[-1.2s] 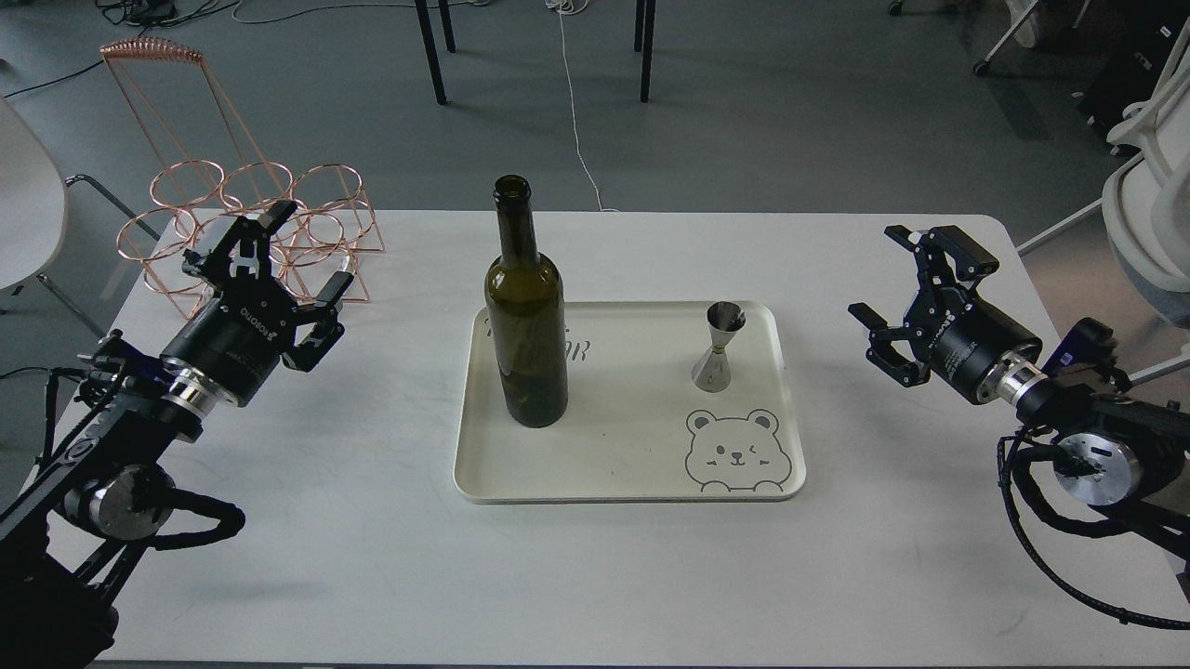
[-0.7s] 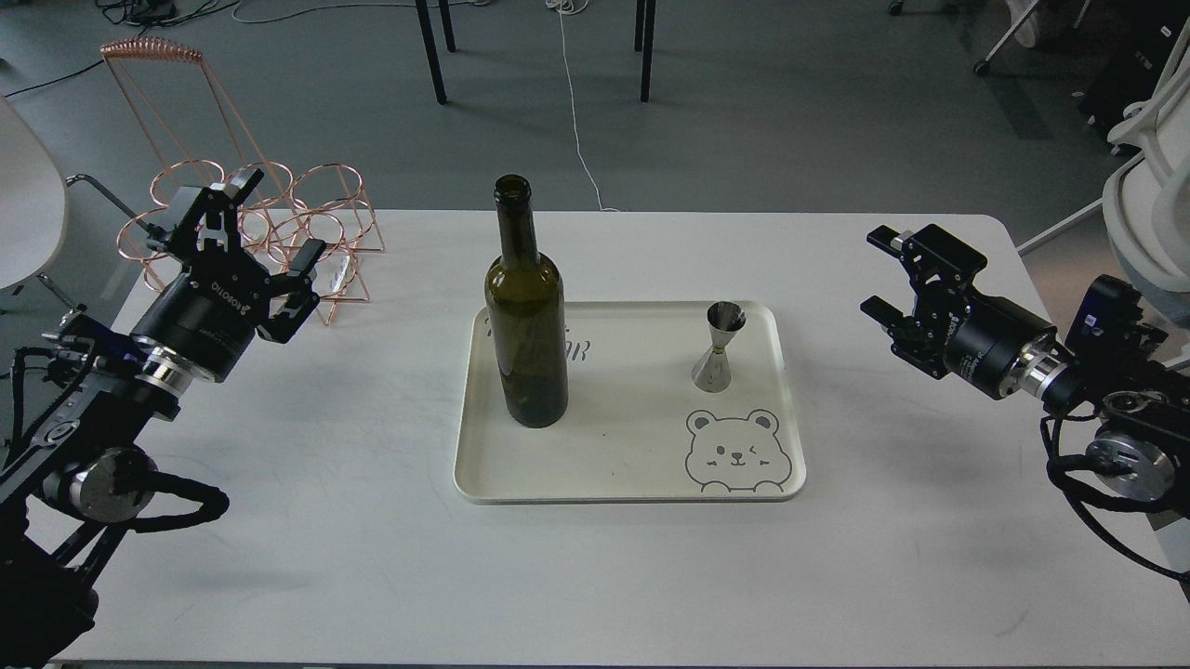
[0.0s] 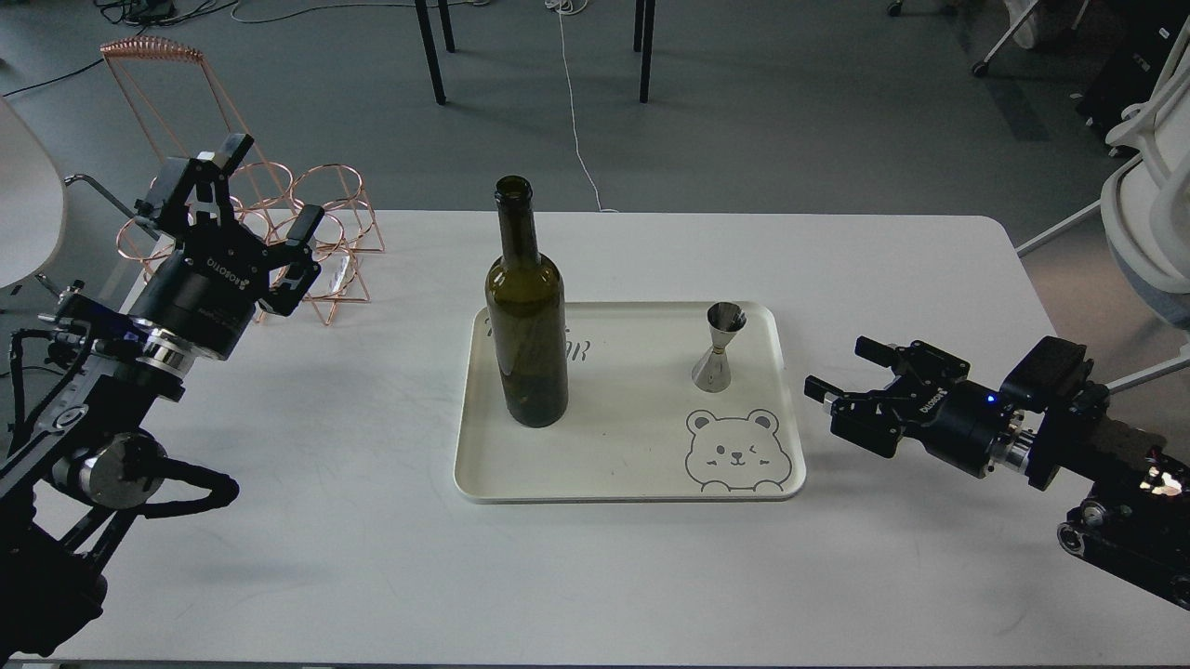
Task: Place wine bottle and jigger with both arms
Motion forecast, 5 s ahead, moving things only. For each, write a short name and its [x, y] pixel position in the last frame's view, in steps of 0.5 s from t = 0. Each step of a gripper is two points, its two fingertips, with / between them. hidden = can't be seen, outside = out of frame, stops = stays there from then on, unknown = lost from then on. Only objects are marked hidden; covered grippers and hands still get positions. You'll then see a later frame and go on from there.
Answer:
steel jigger: [718, 346] [718, 346] [714, 347] [740, 320] [874, 316] [952, 345] [942, 350] stops
robot's left gripper: [242, 134]/[315, 199] [246, 128]/[321, 192] [250, 127]/[325, 192] [242, 121]/[317, 187] [244, 117]/[320, 183] [244, 112]/[321, 179] [242, 111]/[320, 178] [240, 106]/[319, 174] [230, 81]/[297, 151] [448, 257]/[401, 218] [513, 246]/[464, 194]
robot's right gripper: [802, 387]/[848, 352] [689, 375]/[732, 342] [682, 339]/[689, 334] [716, 299]/[723, 294] [903, 292]/[911, 290] [918, 324]/[929, 321] [902, 332]/[940, 324] [937, 367]/[996, 350] [1084, 234]/[1122, 270] [1053, 124]/[994, 202] [1035, 135]/[977, 211]

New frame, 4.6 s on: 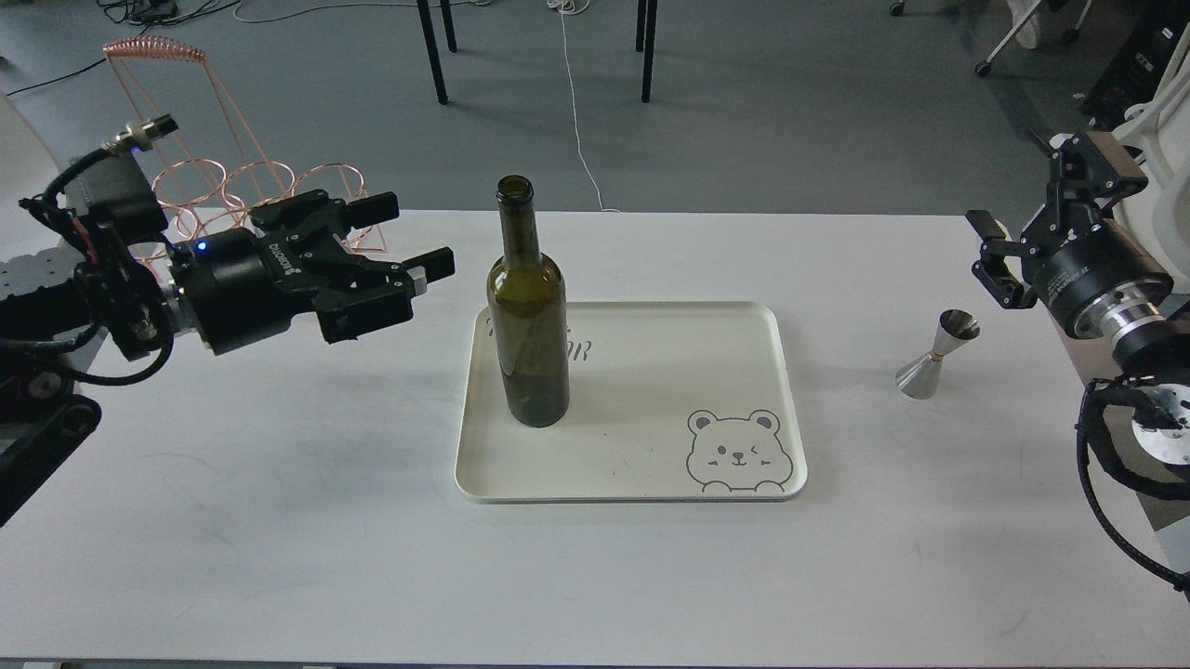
dark green wine bottle: [526, 316] [526, 316] [531, 317] [494, 218] [330, 121] [250, 104] [252, 119] [266, 141] [278, 183] [284, 201] [286, 206]
robot's left gripper: [453, 253]/[402, 206] [547, 243]/[499, 190] [578, 224]/[565, 210] [564, 163]/[560, 158] outside outside outside outside [272, 60]/[249, 50] [299, 114]/[230, 87] [256, 135]/[190, 116]
robot's right gripper: [1037, 129]/[978, 206] [1036, 134]/[978, 211] [1037, 133]/[979, 210] [1037, 132]/[978, 209] [1036, 133]/[978, 209] [1027, 135]/[969, 211] [1027, 136]/[969, 212] [1027, 139]/[970, 214] stops

